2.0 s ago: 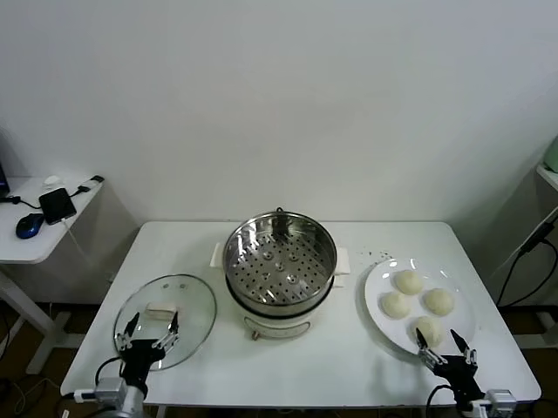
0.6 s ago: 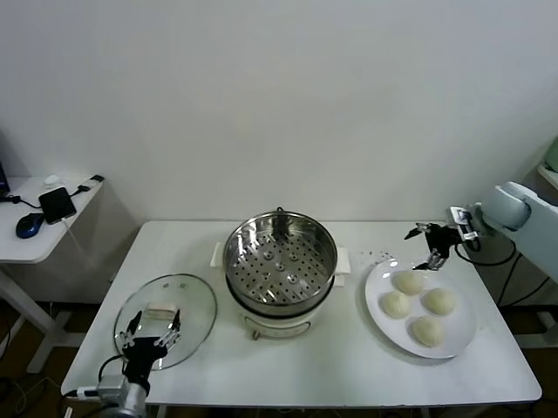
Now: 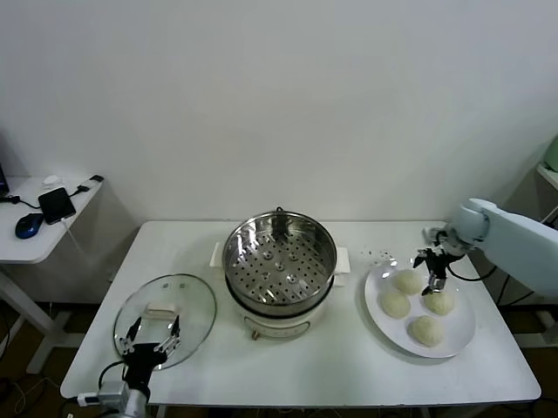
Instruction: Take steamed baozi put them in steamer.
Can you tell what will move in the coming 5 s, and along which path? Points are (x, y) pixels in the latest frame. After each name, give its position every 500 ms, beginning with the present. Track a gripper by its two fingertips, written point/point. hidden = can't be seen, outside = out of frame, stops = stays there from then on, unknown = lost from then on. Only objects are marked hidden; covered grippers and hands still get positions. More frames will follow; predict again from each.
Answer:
white baozi: (408, 282) (407, 281) (369, 257) (331, 232) (298, 234) (282, 244) stops
robot's left gripper: (141, 318)/(178, 316) (142, 317)/(179, 316) (145, 317)/(183, 315) (147, 311)/(185, 310) (148, 310)/(185, 310) (147, 309)/(185, 308) (148, 310)/(186, 309) (150, 309)/(189, 309) (151, 315)/(189, 314) stops
robot's right gripper: (413, 267)/(419, 295) (409, 269)/(413, 293) (399, 250)/(405, 271) (318, 217)/(338, 234) (282, 230)/(306, 235) (267, 238)/(296, 242) (290, 212)/(322, 224) (404, 234)/(423, 265) (410, 280)/(418, 312) (400, 286)/(404, 316) (395, 292)/(399, 313)

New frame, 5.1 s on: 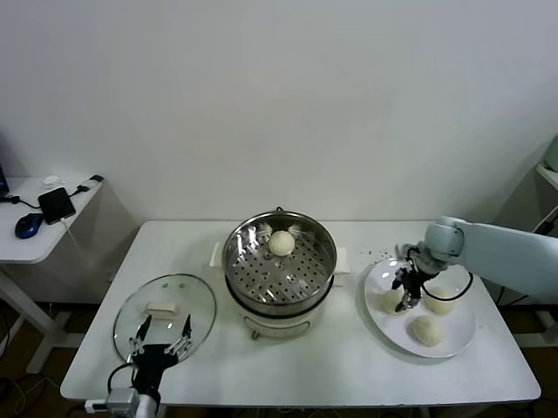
white baozi: (395, 303) (383, 245) (301, 236) (263, 258) (250, 263) stops
white baozi: (427, 331) (427, 331) (427, 331) (427, 331) (427, 331) (427, 331) (427, 331) (427, 331) (427, 331) (414, 299) (401, 267)
robot's left gripper: (151, 316)/(189, 315) (154, 311)/(192, 311) (154, 308)/(192, 308) (154, 308)/(192, 308) (155, 307)/(193, 308) (158, 305)/(196, 306) (158, 306)/(196, 306) (159, 310)/(197, 311) (158, 311)/(196, 311) (161, 311)/(199, 311) (162, 308)/(200, 309)
robot's right gripper: (395, 289)/(399, 309) (373, 227)/(379, 248) (294, 230)/(299, 252) (260, 248)/(263, 269) (250, 247)/(253, 274) (313, 218)/(323, 248) (425, 262)/(438, 295) (434, 302)/(445, 336) (427, 311)/(436, 343) (426, 316)/(434, 344) (420, 290)/(428, 314)

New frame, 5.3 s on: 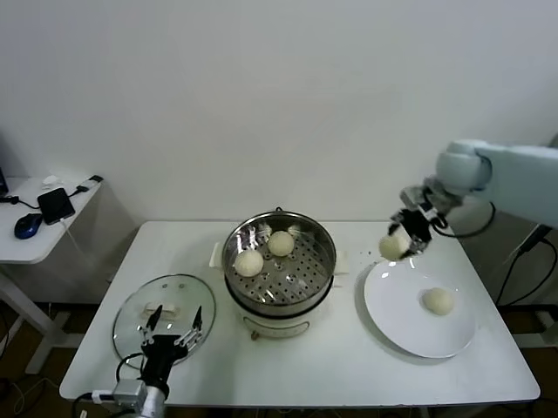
white baozi: (393, 247) (310, 264) (278, 289) stops
white baozi: (439, 301) (439, 301) (439, 301) (439, 301) (439, 301) (439, 301) (439, 301) (438, 298) (433, 280) (363, 237) (319, 248)
robot's left gripper: (162, 306)/(200, 307) (159, 306)/(197, 306) (158, 306)/(196, 305) (159, 306)/(197, 305) (160, 306)/(198, 306) (157, 310)/(196, 310) (153, 316)/(192, 315) (155, 317)/(193, 316) (155, 314)/(194, 314) (158, 306)/(198, 306) (157, 304)/(196, 304)
robot's right gripper: (383, 233)/(396, 256) (297, 258)/(323, 270) (266, 284)/(293, 288) (259, 277)/(293, 284) (340, 213)/(369, 237) (433, 250)/(447, 281) (442, 280)/(452, 309) (439, 287)/(447, 315) (436, 277)/(442, 299) (362, 217)/(366, 241) (318, 241)/(321, 264)

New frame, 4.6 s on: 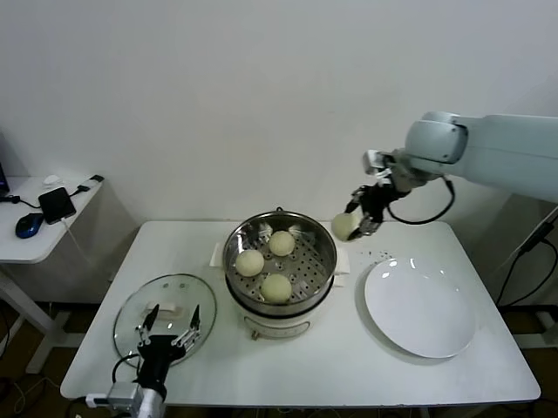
white baozi: (346, 226) (312, 253) (310, 258) (308, 262) stops
robot's left gripper: (158, 305)/(197, 305) (157, 304)/(196, 304) (159, 304)/(197, 304) (157, 303)/(196, 302) (152, 298)/(191, 295) (148, 291)/(188, 290) (122, 285)/(163, 292) (132, 295)/(154, 311) (144, 302)/(157, 319) (149, 294)/(159, 311) (153, 297)/(158, 307)
robot's right gripper: (346, 218)/(350, 243) (315, 244)/(319, 267) (309, 252)/(312, 277) (301, 224)/(302, 253) (337, 157)/(318, 181) (390, 193)/(363, 207) (420, 283)/(389, 287) (429, 310)/(396, 310) (436, 313)/(402, 311) (440, 317)/(406, 314) (438, 319)/(404, 317)

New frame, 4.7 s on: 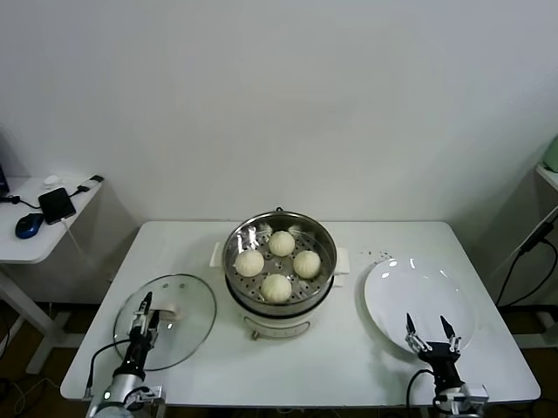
glass lid with white handle: (165, 322) (164, 322) (157, 312) (168, 289) (214, 269) (261, 257) (287, 256) (285, 257) (280, 258) stops
robot's left gripper: (150, 293)/(160, 309) (155, 299)/(158, 304) (152, 295)/(153, 296) (136, 257)/(138, 259) (185, 231)/(186, 233) (252, 225)/(253, 227) (280, 226)/(281, 229) (277, 228)/(277, 230) (273, 231)/(273, 233) (273, 231)/(275, 242) (249, 227)/(266, 251)

